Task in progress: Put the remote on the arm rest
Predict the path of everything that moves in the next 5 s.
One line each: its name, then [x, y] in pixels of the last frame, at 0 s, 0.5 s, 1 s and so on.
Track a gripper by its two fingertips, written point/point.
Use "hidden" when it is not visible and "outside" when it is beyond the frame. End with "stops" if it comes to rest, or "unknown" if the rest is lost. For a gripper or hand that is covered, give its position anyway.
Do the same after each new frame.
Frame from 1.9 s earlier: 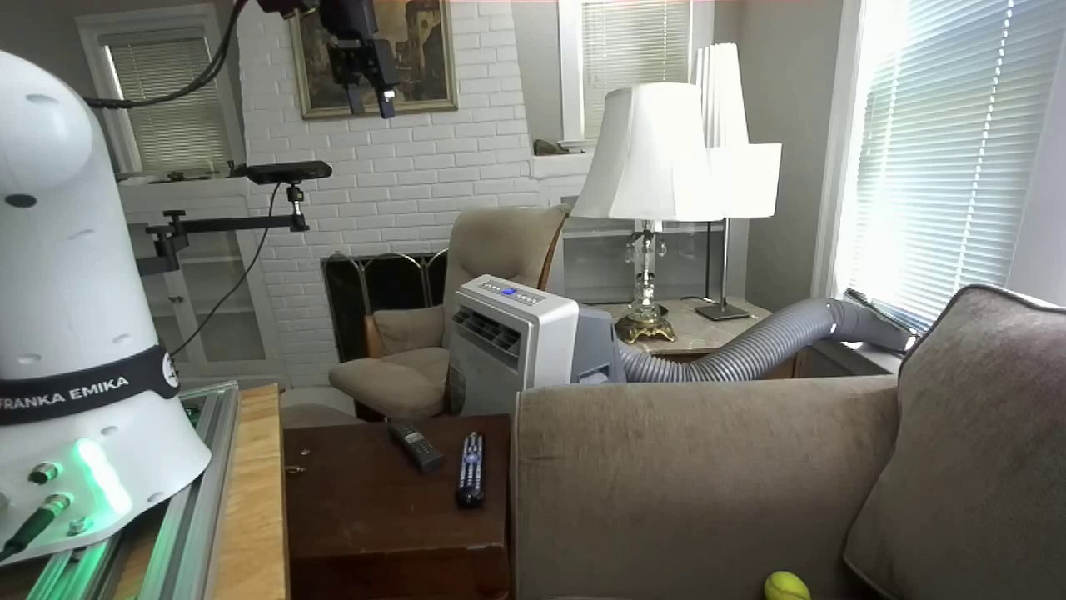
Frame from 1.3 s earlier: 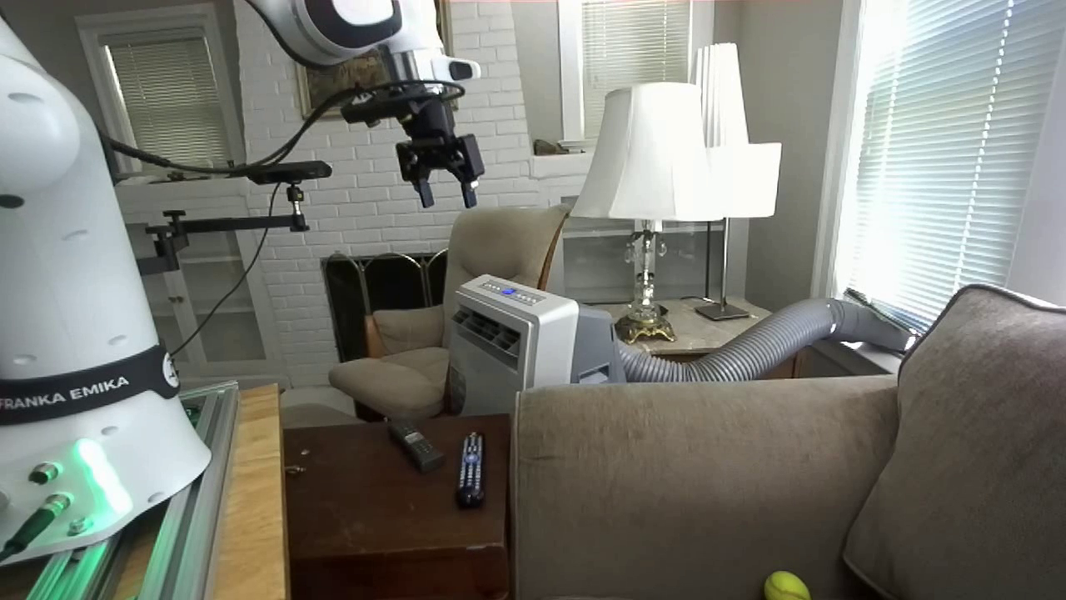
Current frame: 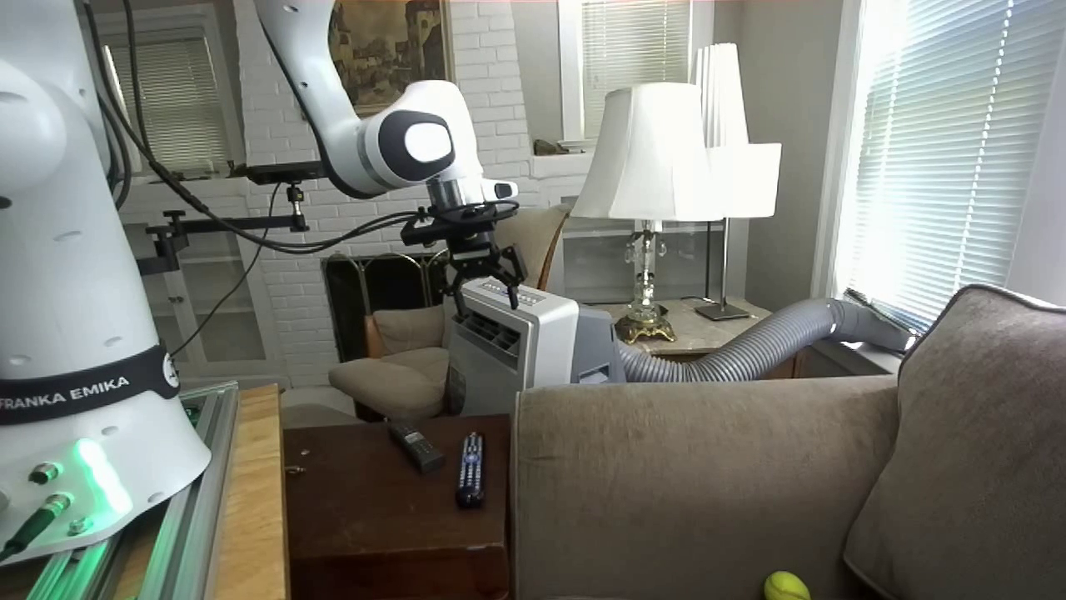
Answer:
gripper: [514, 308]/[466, 314] [515, 352]/[463, 364] [475, 423]/[421, 435] [456, 455]/[410, 460] [476, 462]/[432, 467] [478, 457]/[436, 462] [484, 461]/[441, 468] [490, 470]/[446, 476] [484, 475]/[455, 478] stops

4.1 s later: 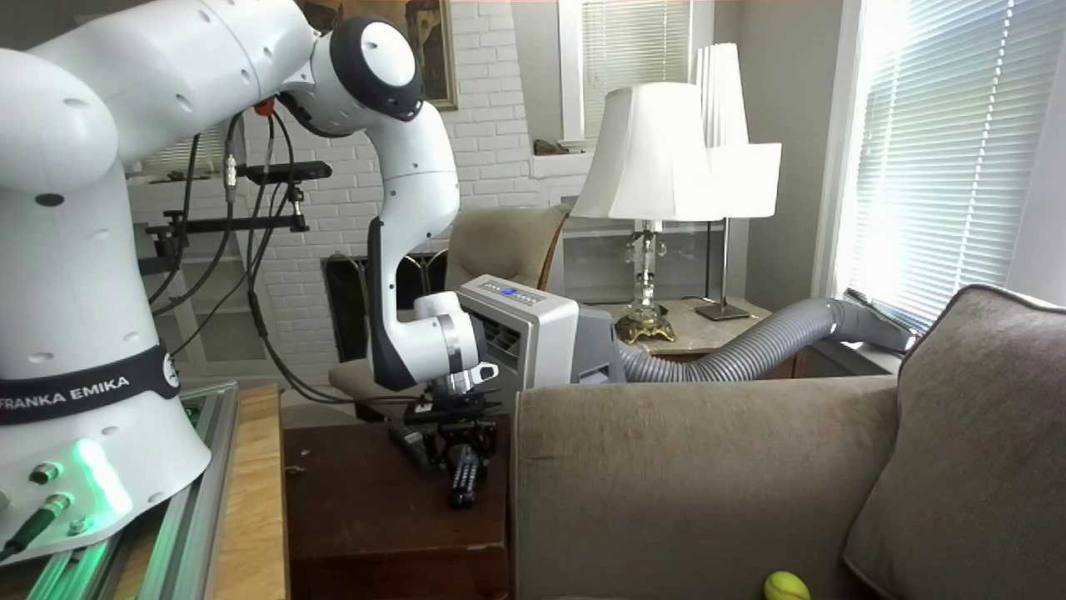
black remote control: [468, 472] [469, 465] [471, 454] [480, 421] [490, 388] [533, 367] [579, 373] [603, 390] [600, 395] [609, 385] [617, 381]
gripper: [483, 475]/[456, 478] [480, 476]/[457, 479] [487, 460]/[463, 463] [496, 421]/[473, 425] [502, 398]/[480, 399] [539, 373]/[521, 371] [581, 388]/[568, 380] [602, 404]/[593, 393] [589, 421]/[583, 409] [599, 395]/[596, 384] [606, 398]/[605, 388]

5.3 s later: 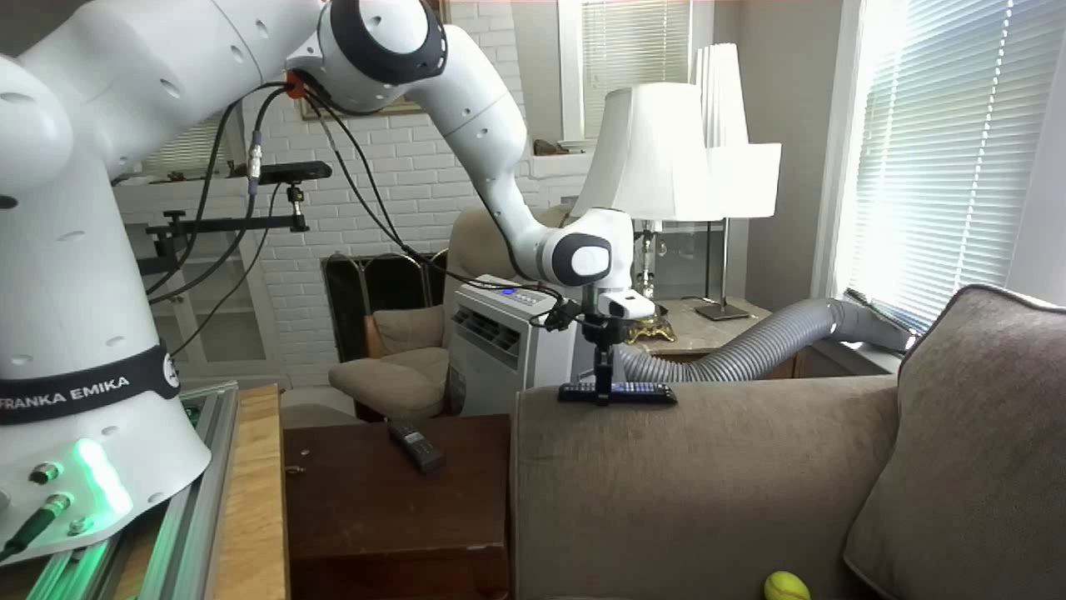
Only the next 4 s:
gripper: [603, 408]/[603, 398] [603, 404]/[603, 394] [602, 404]/[602, 393] [611, 394]/[611, 379] [626, 337]/[611, 326] [619, 294]/[586, 293] [586, 266]/[548, 268] [496, 272]/[469, 265] [487, 274]/[461, 266]

